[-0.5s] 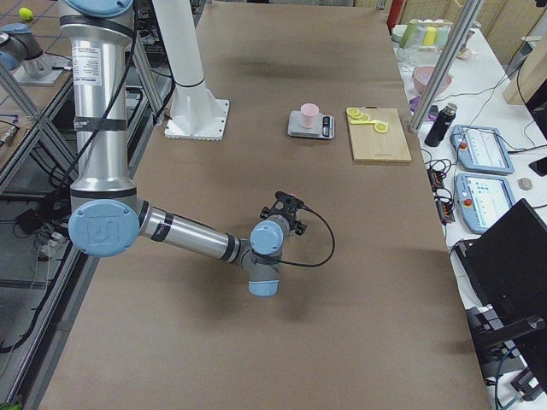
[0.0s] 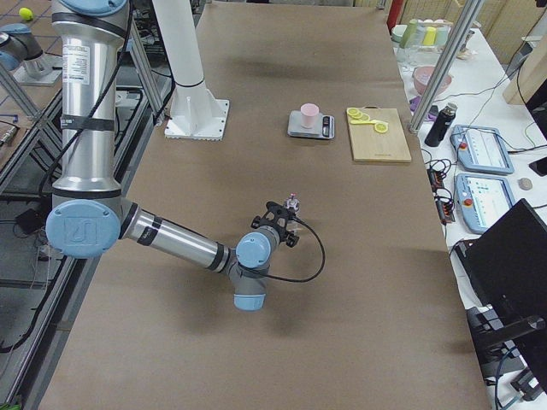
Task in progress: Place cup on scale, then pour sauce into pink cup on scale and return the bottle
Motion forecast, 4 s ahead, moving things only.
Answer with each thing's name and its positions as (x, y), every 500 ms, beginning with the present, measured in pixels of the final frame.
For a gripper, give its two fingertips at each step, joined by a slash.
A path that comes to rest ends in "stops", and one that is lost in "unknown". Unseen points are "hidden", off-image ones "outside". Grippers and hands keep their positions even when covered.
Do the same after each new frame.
robot's right gripper: (269, 221)/(292, 233) (281, 230)/(303, 248) (332, 229)/(347, 255) (370, 238)/(381, 267) (377, 254)/(389, 284) (366, 252)/(377, 283) (340, 248)/(349, 279) (325, 260)/(331, 292) (314, 266)/(319, 298)

